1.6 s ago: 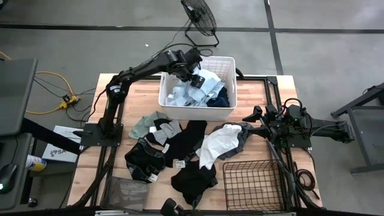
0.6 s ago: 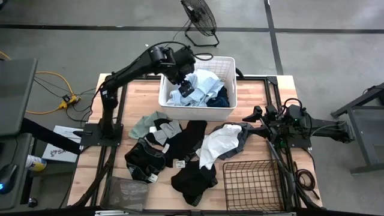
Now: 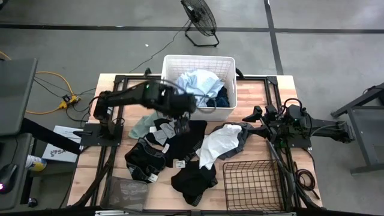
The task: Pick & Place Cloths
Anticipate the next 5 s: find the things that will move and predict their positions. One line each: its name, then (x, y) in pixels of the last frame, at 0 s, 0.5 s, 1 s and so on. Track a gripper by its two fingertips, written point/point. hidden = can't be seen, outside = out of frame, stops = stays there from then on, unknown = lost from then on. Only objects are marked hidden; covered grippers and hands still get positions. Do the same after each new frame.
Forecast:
black boxer briefs: (194, 181) (194, 181) (194, 181) (194, 181) (194, 181) (194, 181) (197, 181) (197, 178) (196, 173) (199, 154) (205, 136)
robot's left gripper: (183, 110)/(187, 121) (186, 131)/(189, 142) (187, 156)/(189, 166) (190, 168)/(190, 178) (185, 171)/(181, 180) (187, 168)/(182, 177) (191, 170)/(187, 178) (190, 172)/(190, 172) (194, 163)/(194, 163) (198, 144)/(198, 144) (204, 120)/(204, 120)
robot's right gripper: (247, 129)/(242, 120) (247, 129)/(242, 120) (247, 129)/(242, 120) (247, 129)/(242, 120) (247, 129)/(242, 120) (247, 129)/(242, 120) (247, 129)/(242, 120) (247, 129)/(242, 120) (247, 129)/(242, 120) (249, 127)/(243, 119) (249, 121)/(243, 115)

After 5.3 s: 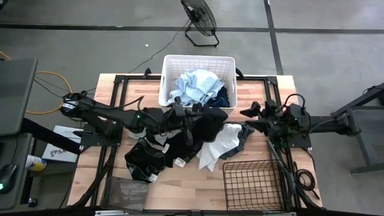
black boxer briefs: (208, 125) (208, 130) (206, 129) (202, 129) (200, 133) (200, 135) (210, 132) (229, 147) (253, 173) (259, 182) (256, 183)
robot's left gripper: (206, 114)/(206, 114) (207, 114)/(207, 114) (207, 114)/(207, 114) (207, 115)/(207, 115) (208, 118)/(208, 118) (208, 118)/(208, 121) (199, 107)/(202, 123) (191, 105)/(193, 122) (191, 109)/(193, 125) stops
robot's right gripper: (244, 121)/(239, 113) (229, 129)/(228, 115) (212, 130)/(214, 114) (202, 132)/(205, 116) (197, 137)/(198, 125) (198, 132)/(198, 132) (207, 131)/(207, 131) (227, 143)/(227, 143) (250, 178)/(250, 178) (258, 187)/(258, 187) (252, 189)/(252, 189)

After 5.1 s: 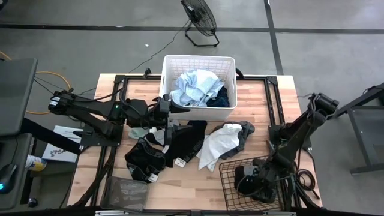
robot's right gripper: (253, 188)/(253, 188) (256, 188)/(255, 187) (264, 200)/(263, 191) (265, 196)/(263, 188) (265, 192)/(263, 182) (262, 189)/(259, 178) (259, 168)/(258, 156) (255, 145)/(261, 138) (248, 135)/(256, 129) (233, 129)/(240, 124) (226, 126)/(234, 123)

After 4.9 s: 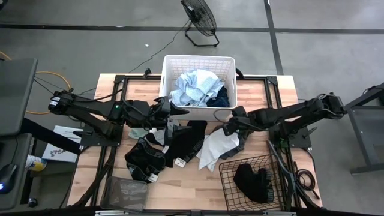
white underwear: (218, 146) (216, 148) (214, 149) (216, 146) (228, 136) (242, 149) (257, 165) (263, 176) (263, 184) (262, 187) (257, 191)
robot's right gripper: (226, 126)/(234, 122) (222, 133)/(230, 130) (222, 136)/(224, 135) (222, 134)/(222, 134) (237, 130)/(237, 130) (258, 139)/(258, 139) (272, 155)/(272, 155) (272, 176)/(272, 176) (262, 172)/(262, 172) (256, 173)/(256, 173) (258, 180)/(260, 178)

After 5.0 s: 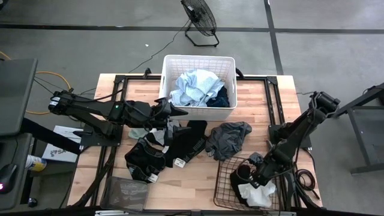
robot's right gripper: (258, 180)/(260, 178) (258, 185)/(263, 180) (267, 187)/(271, 182) (275, 177)/(279, 173) (254, 143)/(259, 141) (253, 133)/(260, 132) (251, 129)/(258, 129) (240, 127)/(250, 126) (239, 129)/(248, 129) (238, 137)/(244, 136) (236, 135)/(236, 135)

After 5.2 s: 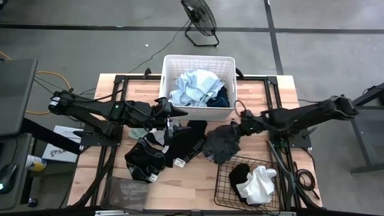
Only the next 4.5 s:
dark grey boxer briefs: (222, 143) (229, 129) (237, 123) (248, 130) (251, 143) (248, 160) (245, 176) (243, 184) stops
robot's right gripper: (234, 132)/(234, 132) (235, 119)/(235, 119) (249, 114)/(249, 114) (250, 117)/(250, 117) (257, 134)/(257, 134) (259, 160)/(259, 160) (252, 178)/(252, 178) (246, 172)/(246, 172) (249, 172)/(249, 172) (250, 174)/(250, 174)

